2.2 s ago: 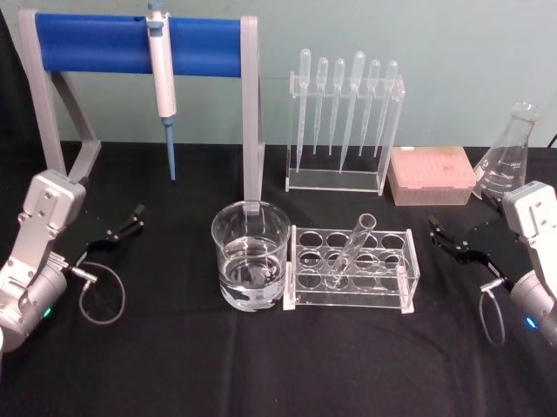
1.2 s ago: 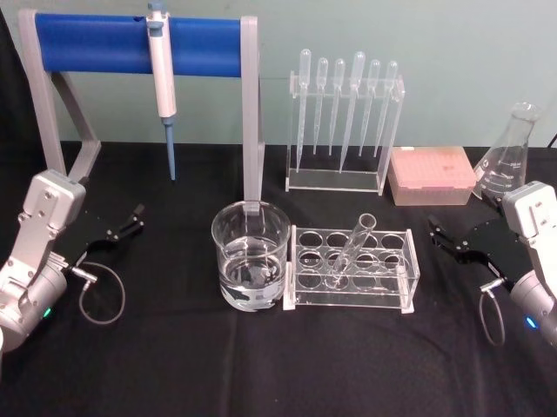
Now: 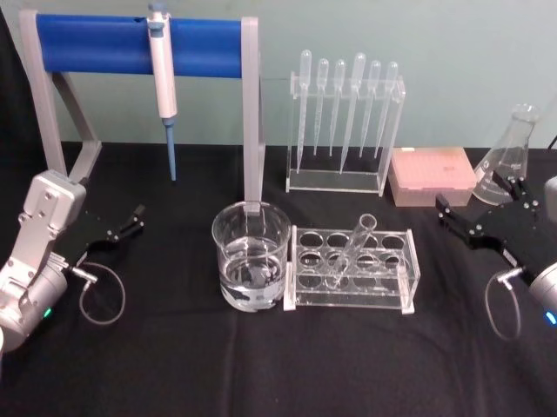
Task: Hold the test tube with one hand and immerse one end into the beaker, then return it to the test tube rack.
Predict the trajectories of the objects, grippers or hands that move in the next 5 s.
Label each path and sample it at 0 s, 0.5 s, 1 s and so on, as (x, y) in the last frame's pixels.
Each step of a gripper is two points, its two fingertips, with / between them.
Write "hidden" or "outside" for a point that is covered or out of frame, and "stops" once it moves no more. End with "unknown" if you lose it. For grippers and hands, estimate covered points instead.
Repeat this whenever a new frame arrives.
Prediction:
glass test tube: (351, 251) (351, 251) (351, 251) (351, 251) (351, 251) (351, 251) (351, 251) (351, 251) (353, 249) (353, 235) (350, 210)
robot's right gripper: (440, 202)/(493, 176) (425, 242)/(475, 210) (367, 277)/(412, 240) (339, 254)/(383, 218) (328, 248)/(372, 213) (329, 248)/(373, 213) (329, 248)/(373, 213) (337, 240)/(364, 218) (347, 234)/(358, 226) (345, 219)/(356, 211) (338, 190)/(347, 181)

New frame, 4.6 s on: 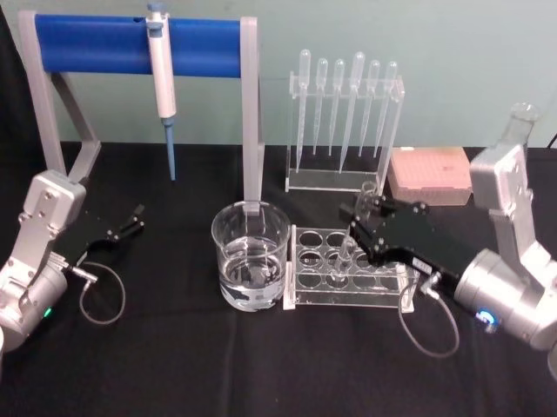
glass test tube: (353, 231) (349, 204) (345, 178) (342, 163) (345, 160) stops
robot's right gripper: (344, 212)/(354, 203) (337, 182)/(346, 173) (332, 152)/(342, 143) (328, 141)/(338, 132) (331, 137)/(341, 128) stops

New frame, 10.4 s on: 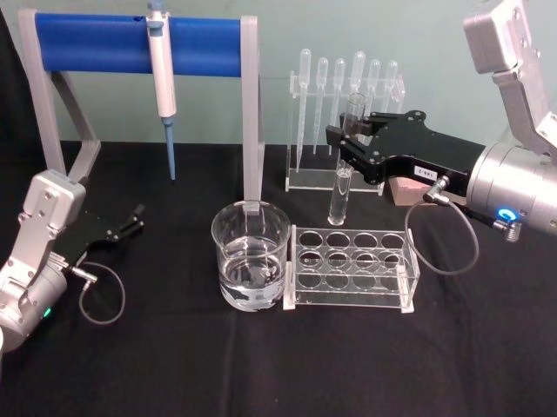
glass test tube: (346, 159) (346, 159) (314, 153) (270, 155) (258, 191) (257, 221) (256, 229) (256, 234) (258, 238) stops
robot's right gripper: (333, 138)/(343, 128) (333, 138)/(343, 128) (297, 124)/(307, 114) (248, 124)/(257, 113) (242, 174)/(250, 164) (242, 202)/(251, 193) (242, 211)/(250, 202) (240, 218)/(248, 208) (243, 223)/(251, 213) stops

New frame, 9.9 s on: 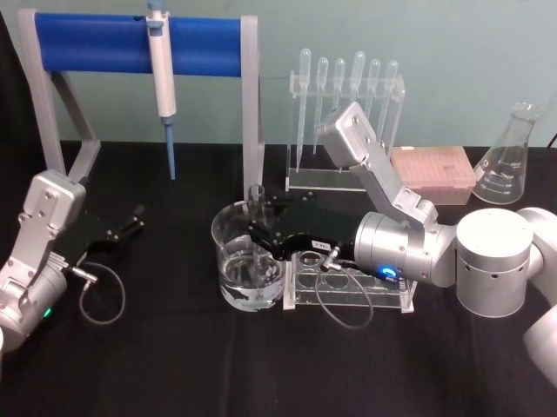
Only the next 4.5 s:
glass test tube: (259, 238) (259, 238) (259, 238) (259, 238) (259, 238) (257, 236) (255, 232) (257, 200) (274, 170) (307, 161)
robot's right gripper: (244, 223)/(252, 213) (244, 223)/(252, 213) (244, 223)/(252, 213) (244, 223)/(252, 213) (244, 223)/(252, 213) (244, 223)/(251, 213) (241, 220)/(249, 209) (240, 180)/(249, 170) (255, 147)/(264, 135) (304, 144)/(314, 133)

